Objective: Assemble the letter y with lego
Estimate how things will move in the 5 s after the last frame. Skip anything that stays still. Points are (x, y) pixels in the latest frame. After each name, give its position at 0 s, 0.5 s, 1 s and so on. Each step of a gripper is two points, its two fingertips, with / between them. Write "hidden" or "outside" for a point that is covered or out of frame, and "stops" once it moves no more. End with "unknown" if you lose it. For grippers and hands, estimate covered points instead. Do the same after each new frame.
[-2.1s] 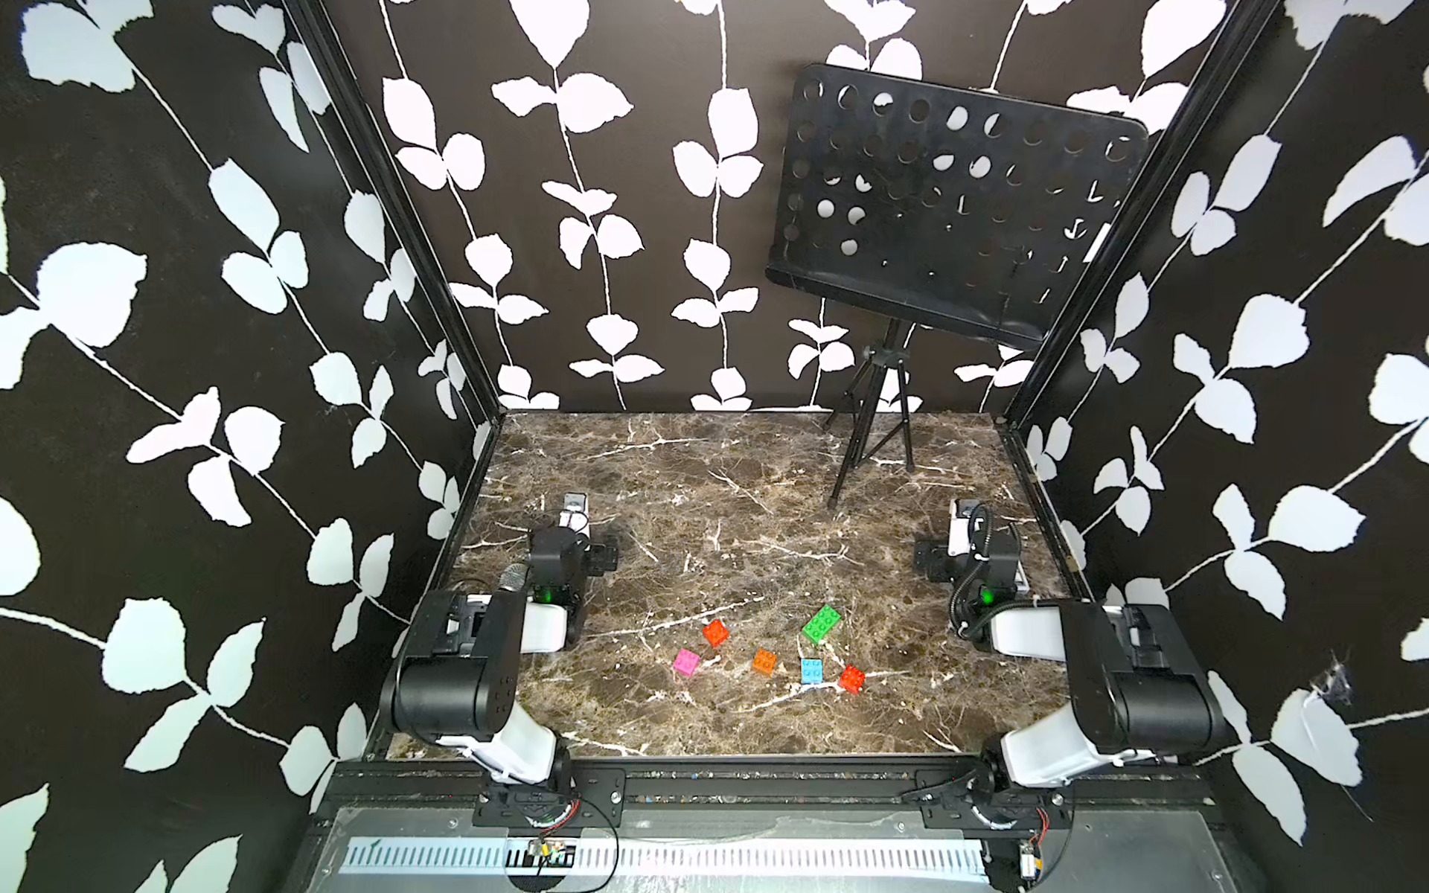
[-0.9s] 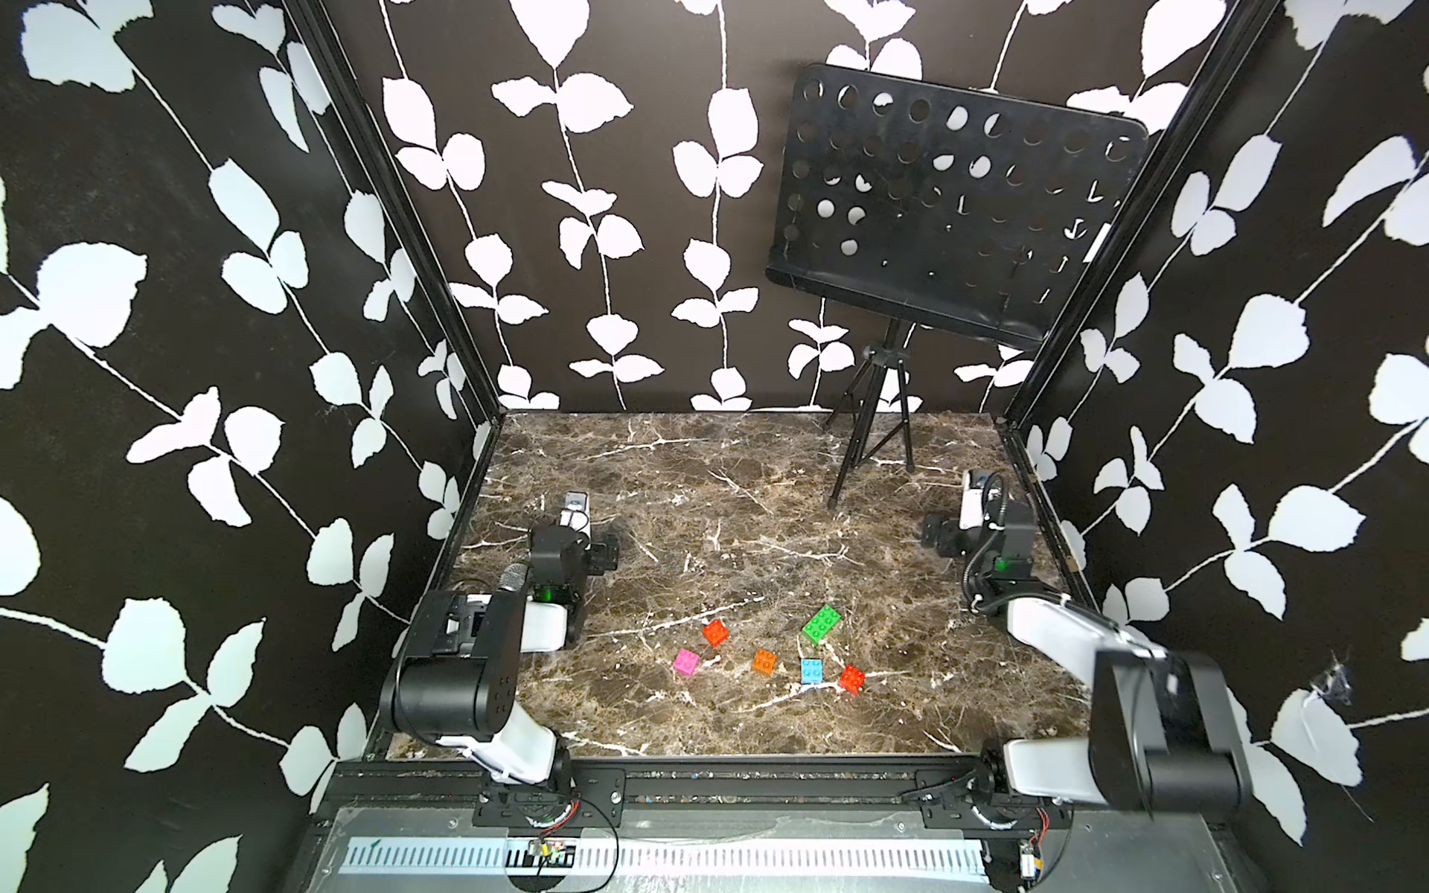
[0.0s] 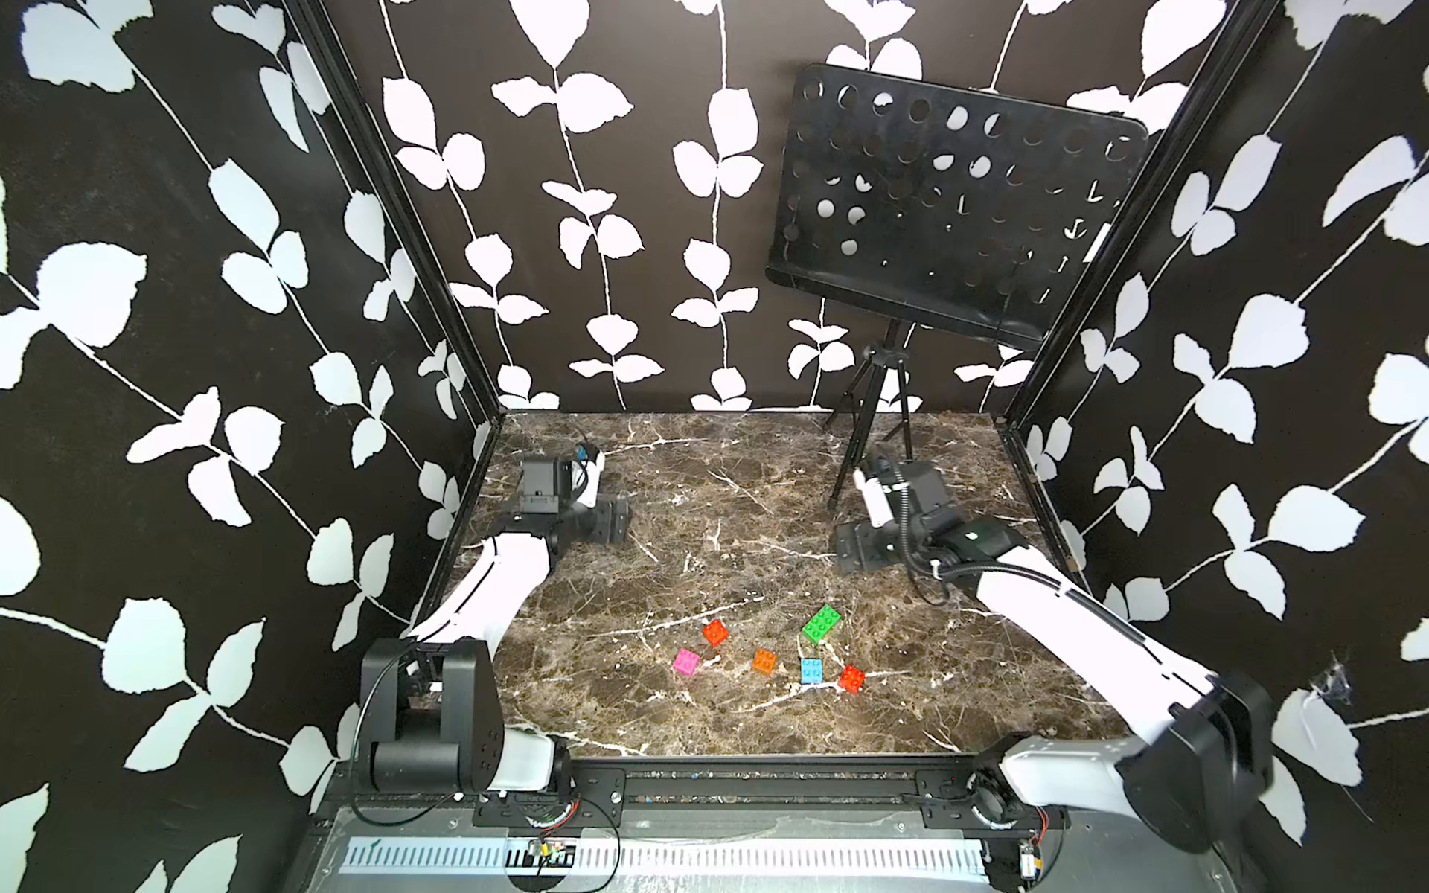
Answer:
red lego brick: (714, 634) (714, 634) (714, 634) (714, 634) (714, 634) (714, 634) (714, 634) (714, 634) (716, 634) (723, 626) (735, 612)
robot's left gripper: (585, 507)/(630, 512) (584, 531)/(630, 539) (583, 533)/(630, 542) (583, 533)/(631, 543) (583, 534)/(630, 543) (579, 535)/(626, 544) stops
robot's right gripper: (833, 541)/(887, 527) (767, 616)/(801, 596) (762, 652)/(780, 627) (758, 669)/(772, 644) (765, 676)/(776, 656) (768, 646)/(772, 629) (751, 614)/(750, 598) (753, 622)/(751, 599) (743, 624)/(737, 596) (726, 647)/(713, 620) (720, 649)/(710, 628)

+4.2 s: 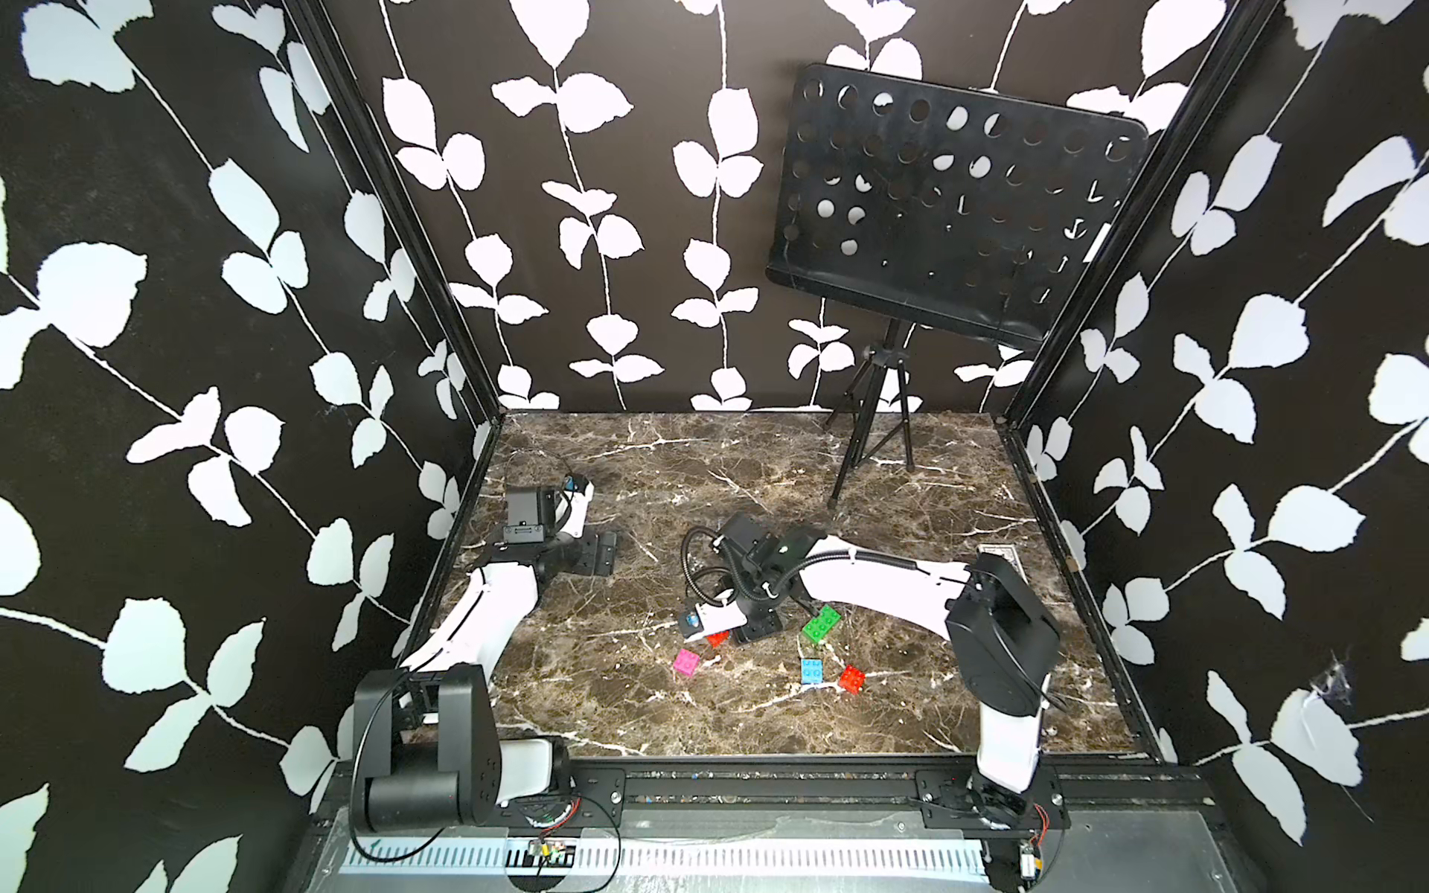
red lego brick: (717, 634) (729, 620) (741, 605) (756, 593) hidden hidden hidden hidden hidden hidden hidden
robot's left gripper: (570, 536)/(618, 544) (569, 538)/(617, 545) (570, 538)/(618, 546) (625, 544)/(665, 554) stops
robot's right gripper: (733, 642)/(721, 614) (724, 649)/(711, 623) (715, 644)/(709, 629) (756, 598)/(758, 582) (757, 610)/(762, 595) (754, 614)/(758, 599) (755, 615)/(759, 600) (759, 615)/(763, 600) (766, 614)/(771, 599) (777, 615)/(782, 601) (788, 620)/(790, 605)

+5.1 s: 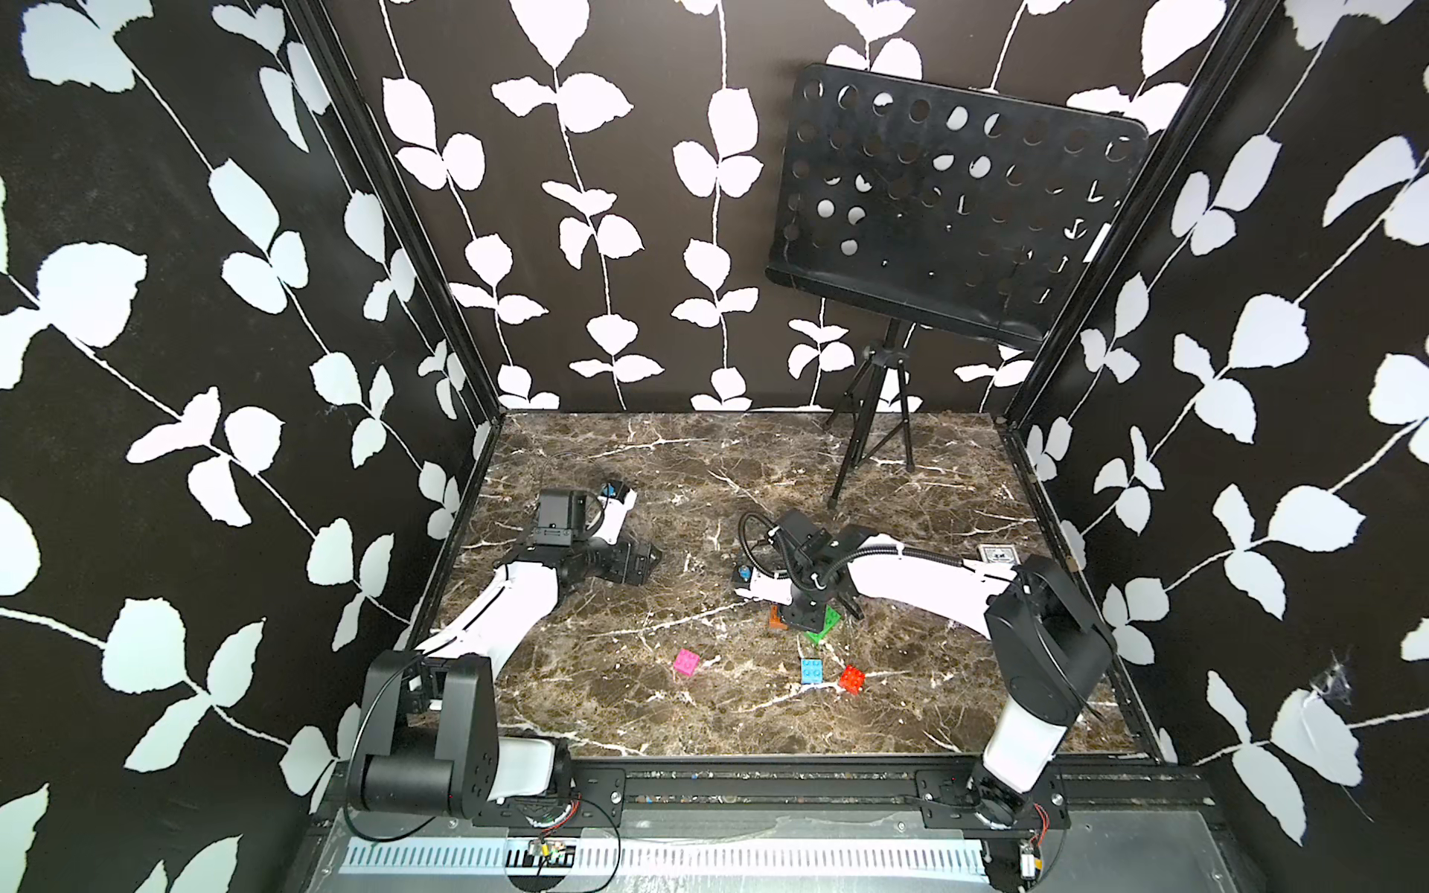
pink lego brick: (685, 661) (685, 661) (685, 661) (685, 661) (685, 661) (685, 661) (685, 661) (685, 661) (680, 662) (695, 645) (731, 620)
robot's left gripper: (620, 543)/(661, 555) (623, 545)/(663, 557) (623, 545)/(663, 557) (623, 545)/(663, 557) (614, 545)/(656, 554) (597, 541)/(640, 547) (591, 539)/(636, 545) (591, 540)/(635, 545) (591, 540)/(635, 546) (600, 541)/(641, 546) (621, 547)/(661, 555)
robot's right gripper: (788, 621)/(790, 605) (792, 619)/(790, 603) (794, 622)/(796, 606) (804, 624)/(804, 608) (784, 615)/(783, 596) (762, 613)/(758, 585) (709, 649)/(694, 621) (693, 663)/(676, 637) (695, 674)/(679, 653) (703, 645)/(699, 629) (741, 631)/(742, 611)

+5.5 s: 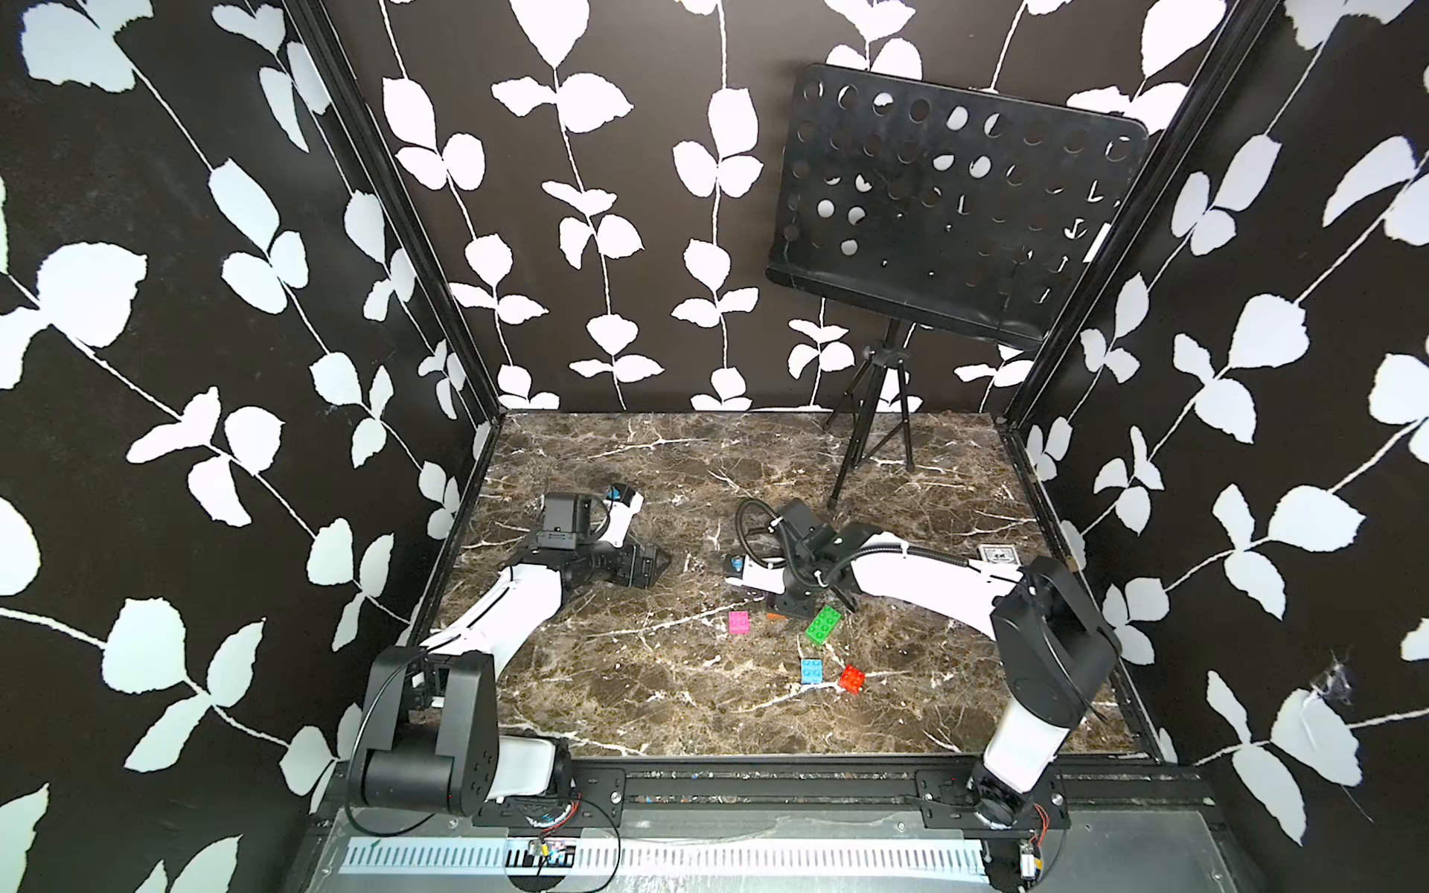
robot's right gripper: (768, 612)/(771, 583) (780, 624)/(782, 596) (770, 618)/(772, 599) (767, 620)/(768, 603) (740, 614)/(740, 596) (744, 624)/(743, 606) (747, 626)/(744, 609) (746, 624)/(744, 607) (754, 624)/(751, 607) (752, 623)/(750, 606) (708, 619)/(708, 594)

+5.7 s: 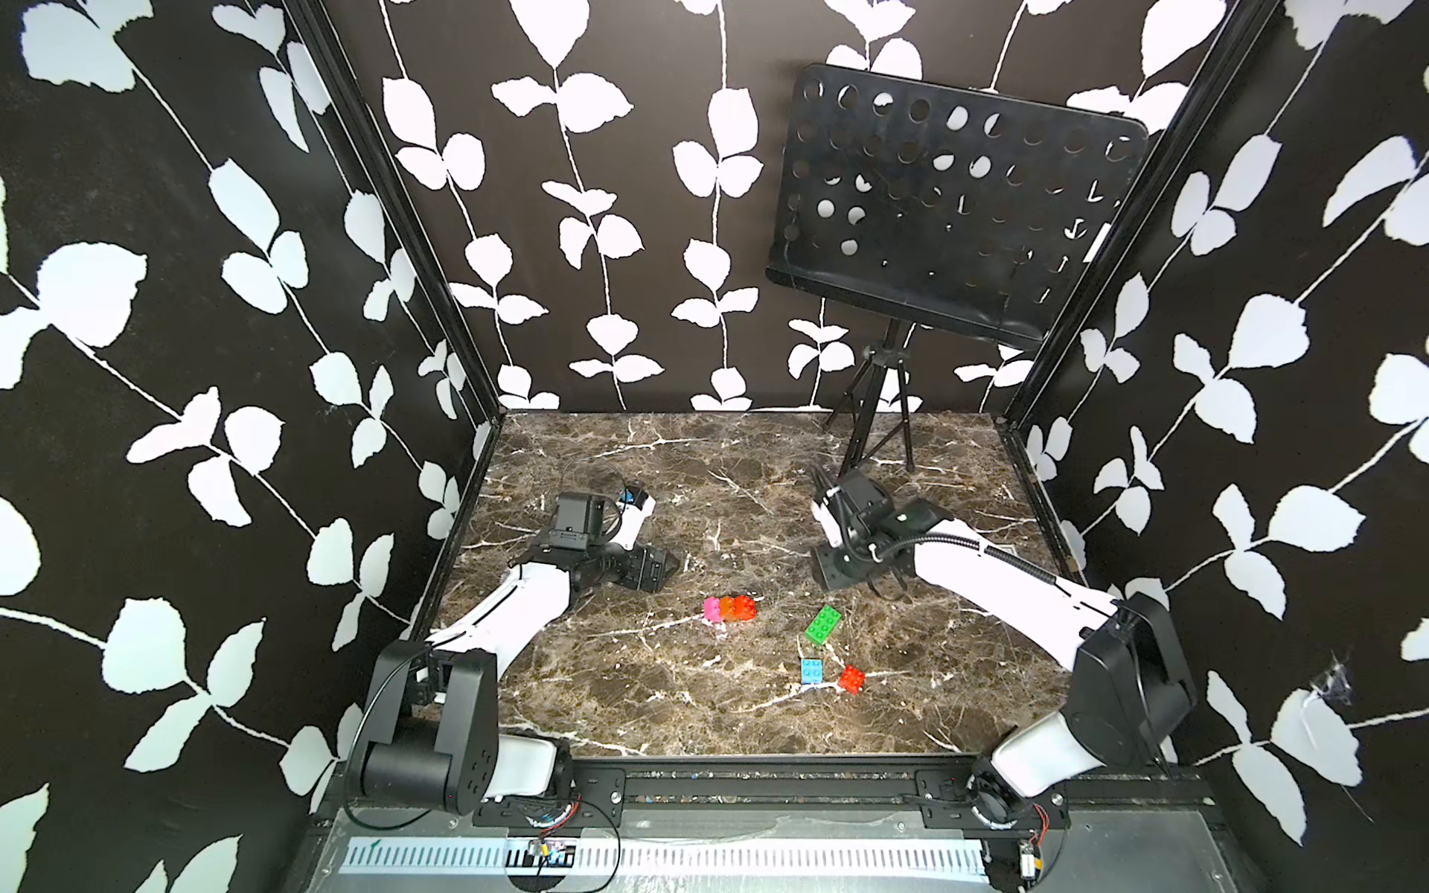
robot's right gripper: (813, 575)/(839, 568) (816, 617)/(846, 622) (806, 614)/(828, 616) (814, 617)/(830, 614) (815, 600)/(819, 585) (813, 629)/(810, 610) (813, 646)/(808, 616) (813, 681)/(808, 649) (811, 679)/(808, 658) (810, 656)/(808, 639) (807, 626)/(805, 610)

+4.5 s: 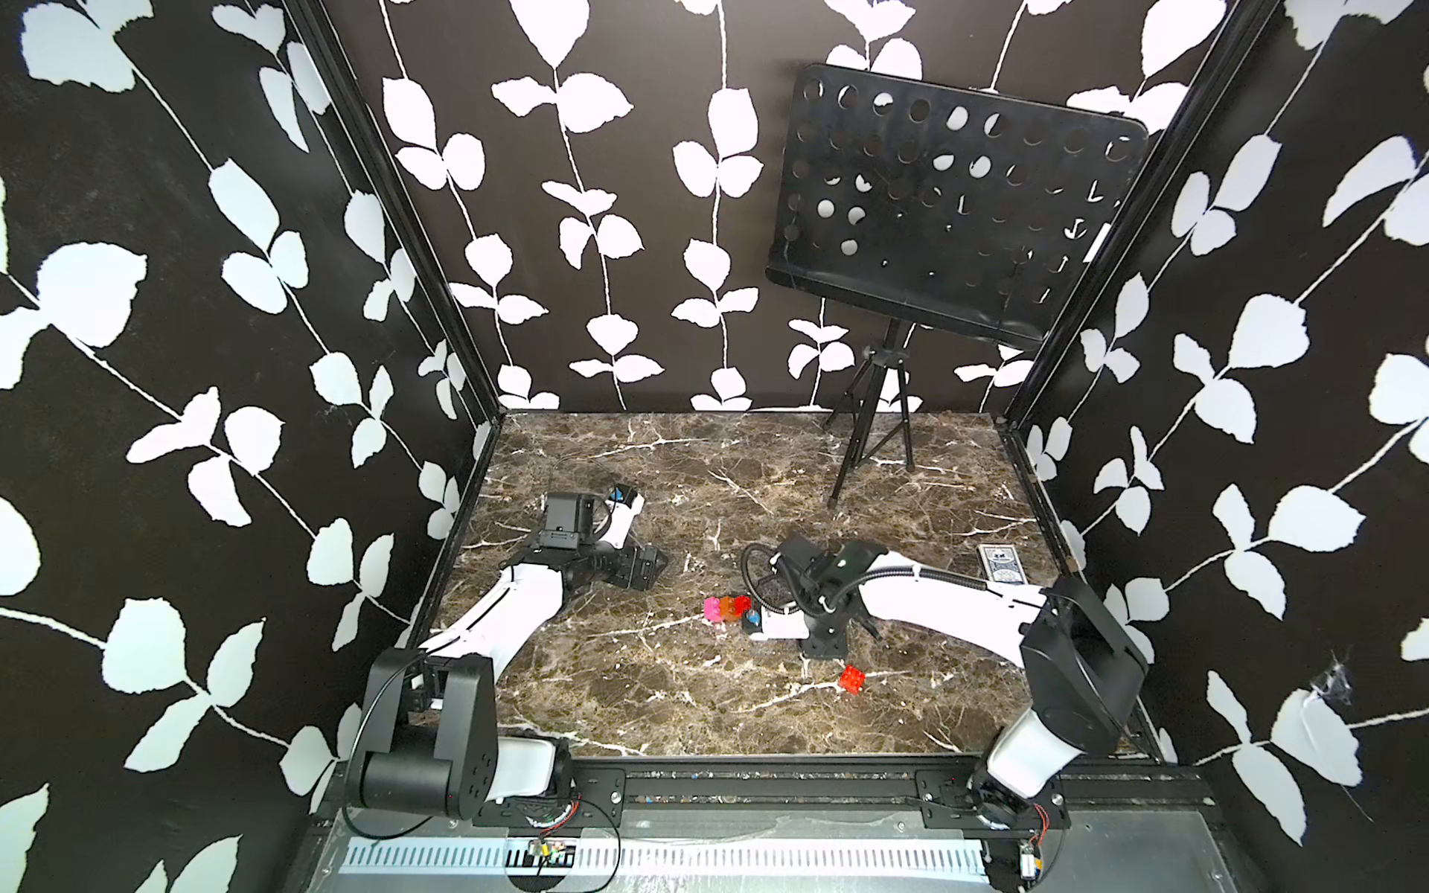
robot's right gripper: (809, 651)/(807, 634) (806, 627)/(805, 610) (799, 628)/(798, 612) (789, 613)/(789, 598) (789, 618)/(790, 602) (785, 621)/(785, 606) (792, 621)/(793, 605) (798, 614)/(802, 600) (794, 605)/(799, 591) (791, 590)/(802, 581) (790, 589)/(803, 582)

